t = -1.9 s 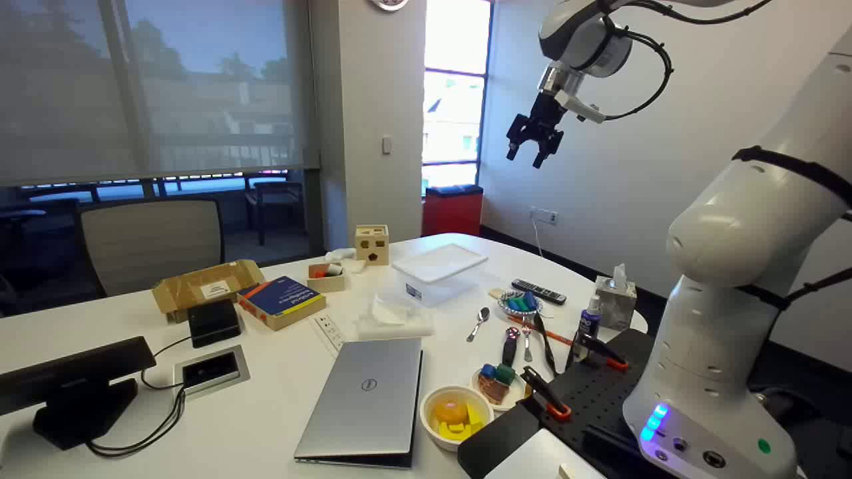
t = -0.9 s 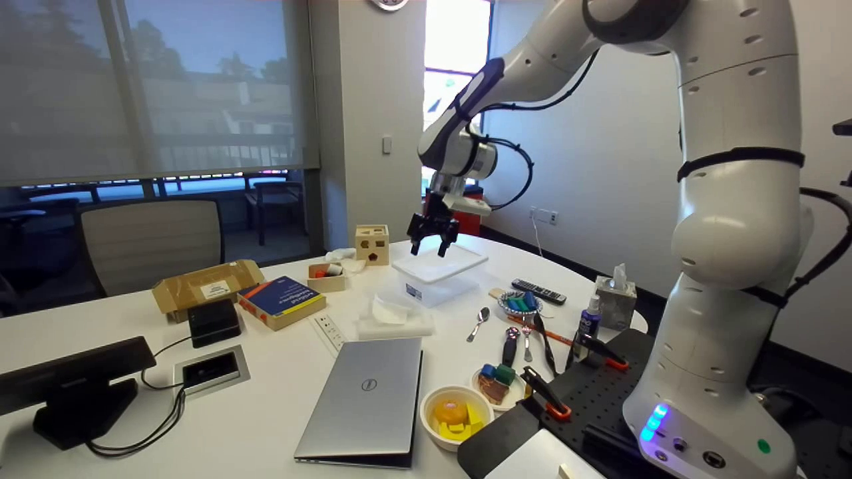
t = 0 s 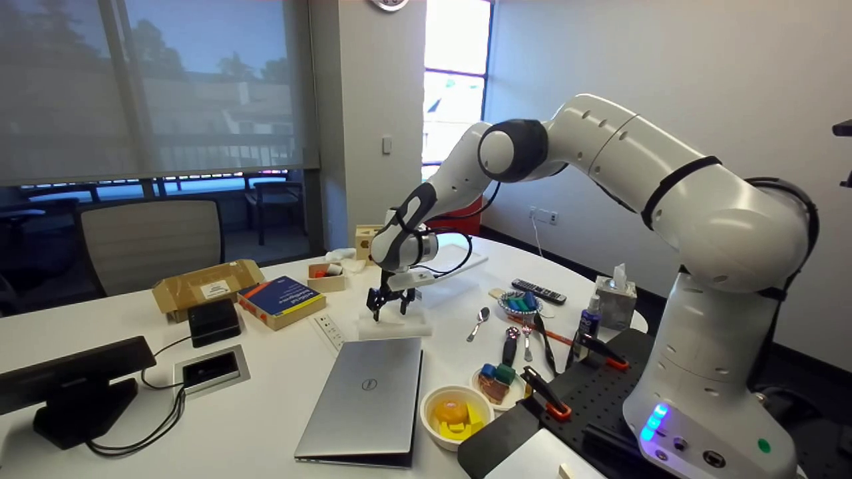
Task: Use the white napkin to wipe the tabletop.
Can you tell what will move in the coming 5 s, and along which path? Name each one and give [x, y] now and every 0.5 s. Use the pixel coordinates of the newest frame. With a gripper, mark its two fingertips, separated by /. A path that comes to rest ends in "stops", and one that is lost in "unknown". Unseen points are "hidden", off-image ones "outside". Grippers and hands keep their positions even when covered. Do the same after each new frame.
white napkin: [391, 310] [384, 310] [377, 309] [369, 307] [378, 298] [408, 315] [439, 335] [464, 349] [475, 346] [485, 340] [479, 332]
gripper: [402, 313]/[378, 319] [390, 314]/[370, 320] [378, 316]/[372, 317] [373, 310]/[373, 310] [381, 297]/[381, 297] [403, 312]/[402, 312] [448, 346]/[448, 346] [463, 356]/[462, 356] [467, 356]/[466, 356] [490, 344]/[490, 344] [474, 329]/[474, 329]

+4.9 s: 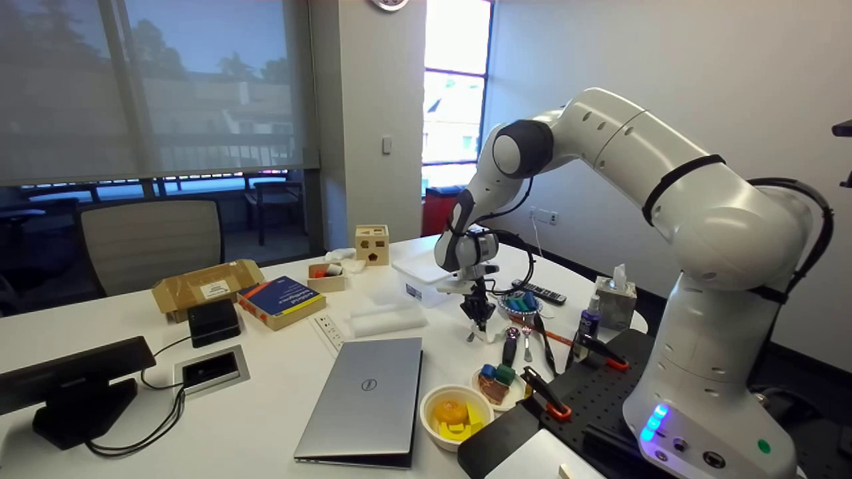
white napkin: [486, 331] [461, 334] [467, 338] [474, 337] [472, 336] [451, 334] [461, 339] [470, 338] [458, 331] [452, 331] [458, 337]
gripper: [484, 332]/[484, 332] [456, 331]/[456, 331] [460, 337]/[459, 337] [484, 334]/[484, 334] [468, 332]/[468, 332] [442, 330]/[441, 330] [453, 341]/[453, 341] [475, 341]/[475, 340] [455, 328]/[454, 328] [428, 325]/[428, 325] [437, 348]/[437, 347]

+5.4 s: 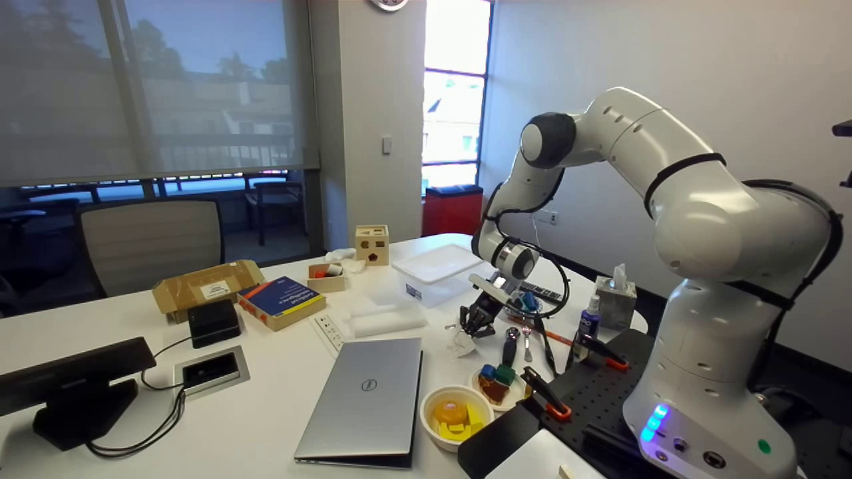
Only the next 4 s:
white napkin: [463, 342] [459, 323] [422, 290] [391, 285] [387, 298] [383, 311] [375, 318] stops
gripper: [461, 345]/[461, 344] [451, 315]/[451, 315] [414, 283]/[414, 283] [378, 274]/[378, 274] [377, 291]/[377, 290] [388, 300]/[376, 293] [399, 295]/[376, 285] [405, 284]/[381, 276] [418, 267]/[392, 262]

